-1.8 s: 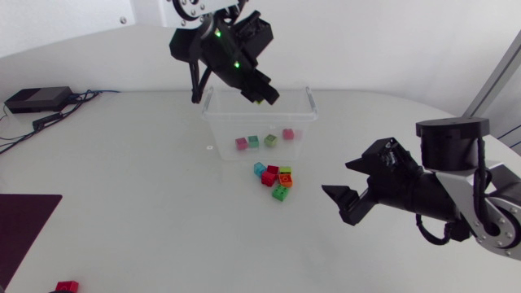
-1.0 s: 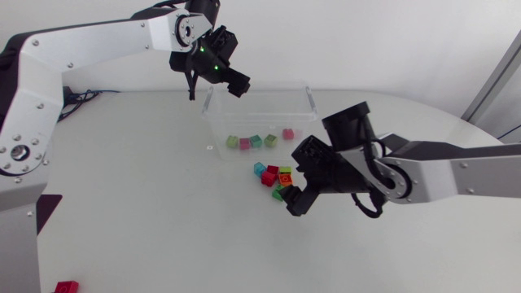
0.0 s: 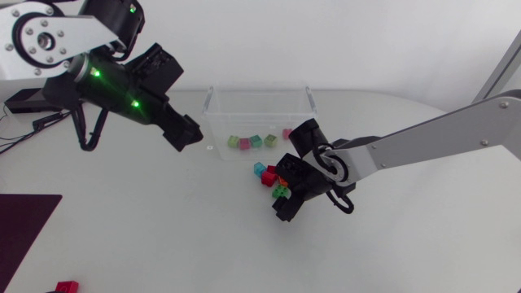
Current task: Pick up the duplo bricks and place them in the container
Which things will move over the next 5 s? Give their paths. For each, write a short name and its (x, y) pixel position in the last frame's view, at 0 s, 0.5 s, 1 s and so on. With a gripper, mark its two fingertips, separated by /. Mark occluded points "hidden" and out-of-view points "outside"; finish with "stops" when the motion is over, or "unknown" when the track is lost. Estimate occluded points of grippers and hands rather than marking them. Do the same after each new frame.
green duplo brick: (280, 193) hidden hidden (308, 136) (298, 138) (289, 140) (281, 141) hidden hidden hidden (281, 141)
robot's left gripper: (177, 120)/(203, 144) (172, 170)/(192, 200) (210, 185)/(226, 217) (237, 178)/(256, 206) (243, 177)/(265, 200) (245, 173)/(269, 193) (255, 174)/(276, 190) (259, 175)/(278, 188) (261, 180)/(275, 188) (263, 183)/(272, 188) (256, 152)/(266, 158)
robot's right gripper: (276, 213)/(293, 192) (275, 202)/(284, 190) (291, 201)/(297, 193) (307, 131)/(315, 124) (292, 98)/(301, 93) (285, 100)/(307, 90) (313, 118)/(340, 104) (335, 134)/(363, 119) (338, 151)/(366, 134) (338, 169)/(365, 151) (336, 172)/(363, 154)

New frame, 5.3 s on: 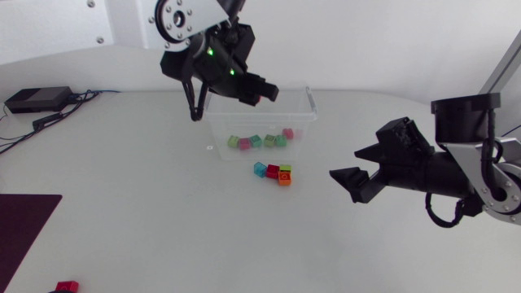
red duplo brick: (256, 98) (253, 141) (261, 151) (265, 151) (269, 151) stops
orange duplo brick: (284, 178) (284, 178) (286, 179) (290, 180) (293, 181) hidden hidden (290, 116) (285, 151) stops
robot's left gripper: (244, 100)/(256, 104) (231, 87)/(252, 94) (208, 72)/(242, 83) (175, 81)/(213, 97) (182, 129)/(214, 153) (201, 158)/(226, 184) (215, 166)/(237, 190) (234, 173)/(255, 196) (243, 165)/(260, 182) (241, 159)/(260, 176) (242, 158)/(262, 176)
robot's right gripper: (327, 178)/(353, 158) (298, 189)/(322, 169) (277, 190)/(301, 175) (275, 187)/(294, 176) (287, 187)/(296, 182) (305, 144)/(316, 140) (293, 101)/(304, 98) (276, 108)/(297, 101) (294, 121)/(322, 109) (315, 159)/(343, 145) (321, 162)/(348, 148)

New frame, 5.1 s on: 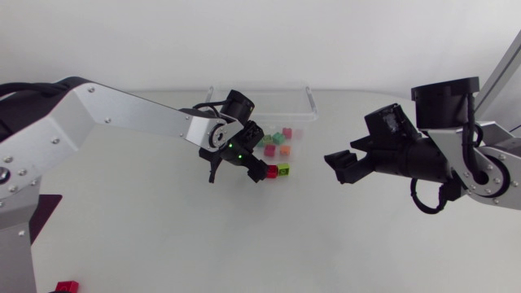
light blue duplo brick: hidden hidden hidden (260, 163) (260, 147) hidden hidden (256, 134) stops
red duplo brick: (271, 171) (271, 171) (272, 171) (272, 171) (271, 171) (271, 171) (271, 171) (273, 172) (278, 173) (282, 173) hidden
lime green duplo brick: (283, 169) (283, 169) (283, 169) (283, 169) (283, 169) (283, 169) hidden hidden hidden hidden (296, 165)
robot's left gripper: (243, 158)/(262, 176) (251, 163)/(266, 177) (256, 169)/(265, 177) (254, 177)/(261, 183) (247, 115)/(256, 122) (238, 68)/(248, 73) (234, 82)/(254, 92) (218, 65)/(246, 79) (209, 73)/(239, 88) (205, 72)/(235, 87) (203, 72)/(234, 87)
robot's right gripper: (322, 163)/(349, 149) (323, 163)/(351, 149) (325, 162)/(353, 148) (325, 162)/(353, 148) (293, 194)/(317, 177) (277, 185)/(301, 172) (275, 179)/(300, 168) (275, 172)/(299, 164) (284, 172)/(308, 165) (281, 171)/(305, 164) (275, 177)/(299, 169)

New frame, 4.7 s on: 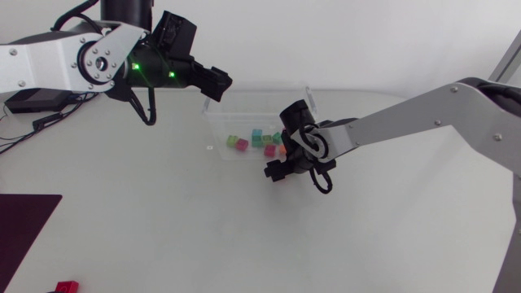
red duplo brick: (282, 173) hidden hidden hidden (282, 193) (281, 190) (280, 187) (283, 206) (297, 218) (308, 224) (308, 222)
robot's left gripper: (204, 72)/(234, 87) (204, 72)/(234, 87) (204, 72)/(234, 87) (207, 79)/(236, 94) (217, 110)/(241, 129) (252, 163)/(268, 193) (258, 171)/(276, 201) (255, 167)/(273, 194) (244, 147)/(265, 174) (222, 127)/(246, 156) (215, 132)/(239, 162)
robot's right gripper: (276, 176)/(300, 168) (283, 172)/(307, 166) (284, 167)/(309, 160) (291, 189)/(315, 180) (283, 195)/(307, 181) (280, 189)/(304, 174) (277, 194)/(301, 176) (275, 198)/(299, 179) (279, 208)/(299, 186) (299, 231)/(312, 204) (304, 247)/(313, 219)

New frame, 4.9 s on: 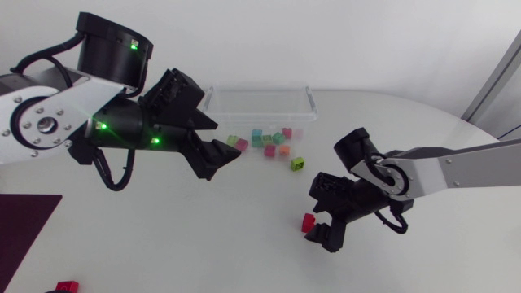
red duplo brick: (308, 224) (311, 213) (310, 171) (304, 119) (288, 144) stops
robot's left gripper: (218, 130)/(241, 160) (209, 131)/(233, 160) (203, 130)/(228, 158) (192, 124)/(218, 150) (188, 123)/(215, 149) (188, 126)/(215, 152) (188, 130)/(214, 156) (188, 131)/(214, 157) (188, 129)/(214, 155) (176, 130)/(204, 153) (155, 122)/(187, 139)
robot's right gripper: (305, 243)/(315, 215) (304, 239)/(308, 225) (307, 179)/(312, 170) (291, 118)/(299, 112) (282, 103)/(297, 95) (299, 111)/(327, 99) (301, 162)/(327, 152) (287, 171)/(311, 161) (291, 169)/(304, 164) (305, 143)/(315, 139) (290, 108)/(301, 104)

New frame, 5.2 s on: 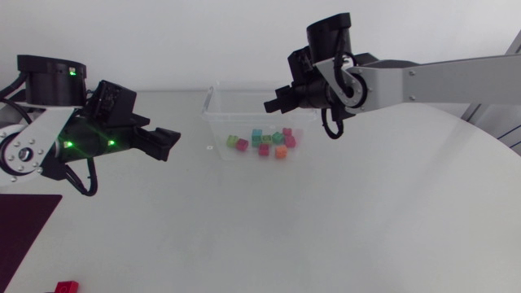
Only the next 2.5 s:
robot's left gripper: (151, 125)/(183, 140) (138, 118)/(172, 133) (109, 121)/(147, 134) (76, 131)/(120, 145) (56, 147)/(105, 160) (59, 168)/(107, 175)
robot's right gripper: (279, 102)/(290, 98) (274, 100)/(296, 93) (324, 75)/(362, 65) (376, 103)/(426, 92) (418, 136)/(475, 128) (414, 166)/(465, 163)

